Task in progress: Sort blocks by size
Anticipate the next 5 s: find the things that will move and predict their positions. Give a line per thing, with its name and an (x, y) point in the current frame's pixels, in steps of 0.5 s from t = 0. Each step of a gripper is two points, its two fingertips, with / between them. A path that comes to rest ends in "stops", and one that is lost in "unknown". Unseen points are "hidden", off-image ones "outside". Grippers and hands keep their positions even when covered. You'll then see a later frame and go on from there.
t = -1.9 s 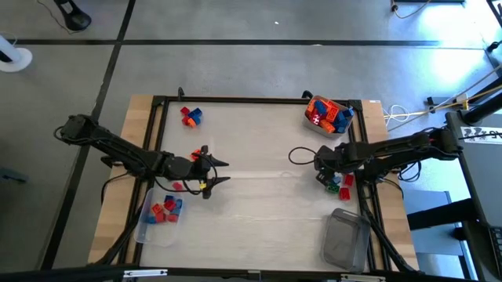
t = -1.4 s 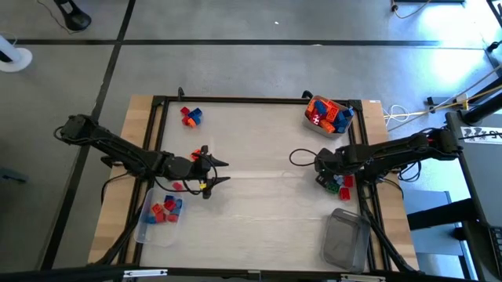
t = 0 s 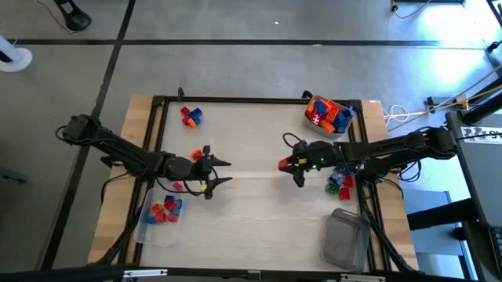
small orange block: (283, 164) (271, 167) (269, 166) (268, 165) (268, 164) (260, 170) (243, 184) (209, 196) (178, 206) (171, 207) (165, 208)
robot's left gripper: (231, 166)/(232, 178) (251, 168)/(252, 180) (264, 166)/(266, 178) (267, 162)/(269, 173) (269, 164)/(270, 169) (268, 166)/(268, 171) (248, 180)/(249, 185) (202, 194)/(202, 199) (175, 205)/(176, 209) (174, 202)/(176, 210) (201, 192)/(201, 202)
robot's right gripper: (280, 168)/(282, 163) (268, 171)/(268, 167) (265, 170)/(265, 166) (265, 170)/(264, 166) (265, 169)/(264, 165) (267, 175)/(264, 167) (274, 182)/(270, 170) (273, 179)/(271, 167) (273, 179)/(272, 167) (273, 179)/(273, 167) (283, 176)/(285, 164)

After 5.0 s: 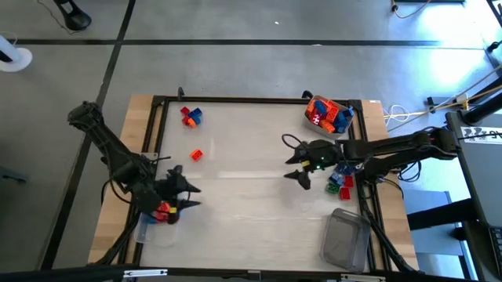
robot's left gripper: (201, 192)/(201, 202) (228, 182)/(228, 192) (239, 182)/(241, 192) (240, 179)/(242, 189) (240, 179)/(241, 189) (240, 179)/(241, 189) (240, 179)/(241, 189) (240, 179)/(241, 189) (241, 180)/(243, 190) (242, 180)/(243, 190) (247, 177)/(248, 188)
robot's right gripper: (283, 176)/(285, 164) (314, 171)/(322, 161) (326, 164)/(337, 156) (332, 159)/(344, 154) (338, 160)/(347, 156) (332, 162)/(341, 157) (329, 165)/(338, 161) (331, 163)/(336, 160) (314, 166)/(319, 163) (281, 169)/(283, 165) (263, 179)/(263, 175)

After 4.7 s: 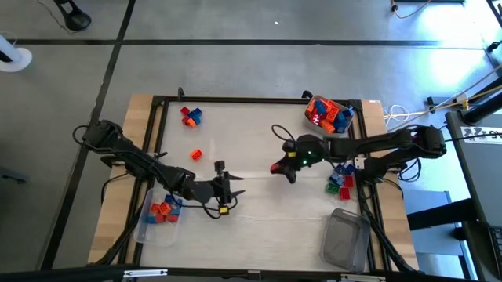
small orange block: (275, 168) (266, 172) (257, 175) (254, 177) (255, 177) (253, 179) (233, 191) (199, 197) (179, 207) hidden hidden
robot's left gripper: (244, 179)/(245, 190) (248, 176)/(249, 187) (249, 172)/(251, 183) (256, 173)/(257, 184) (257, 174)/(257, 179) (255, 178)/(256, 183) (237, 189)/(237, 194) (197, 196)/(197, 200) (176, 210)/(177, 214) (167, 209)/(168, 214) (173, 203)/(175, 211)
robot's right gripper: (272, 171)/(274, 167) (259, 181)/(258, 176) (254, 180)/(253, 176) (252, 181)/(251, 176) (252, 180)/(251, 175) (254, 182)/(251, 173) (261, 188)/(256, 176) (259, 176)/(261, 164) stops

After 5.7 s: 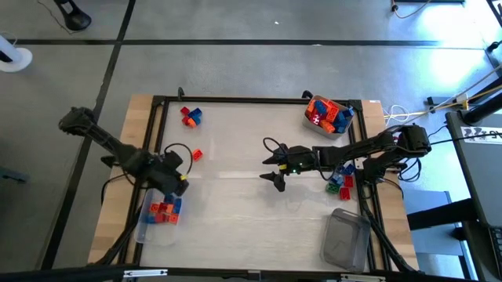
robot's left gripper: (180, 174)/(186, 180) (181, 181)/(186, 188) (184, 180)/(190, 187) (175, 178)/(184, 188) (173, 183)/(182, 192) (177, 183)/(185, 192) (179, 185)/(183, 191) (180, 185)/(183, 190) (188, 186)/(190, 191) (171, 204)/(174, 210) (156, 205)/(160, 211)

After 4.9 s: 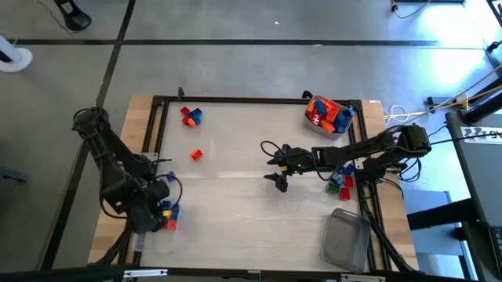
robot's left gripper: (158, 206)/(162, 212) (157, 207)/(160, 213) (156, 204)/(161, 212) (162, 204)/(168, 214) (175, 182)/(182, 191) (173, 169)/(180, 178) (173, 172)/(179, 181) (173, 171)/(178, 181) (171, 172)/(176, 182) (182, 176)/(187, 186) (171, 174)/(177, 183)

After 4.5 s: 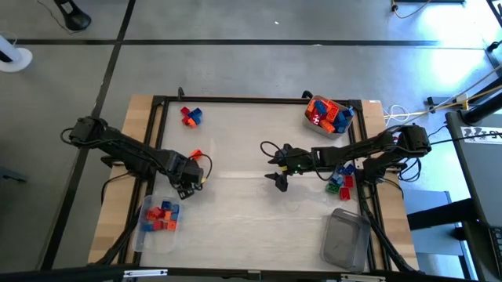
robot's left gripper: (182, 176)/(186, 186) (170, 175)/(177, 184) (175, 178)/(182, 187) (191, 181)/(196, 191) (176, 182)/(182, 191) (186, 184)/(192, 193) (194, 184)/(198, 193) (207, 203)/(207, 215) (196, 210)/(198, 223) stops

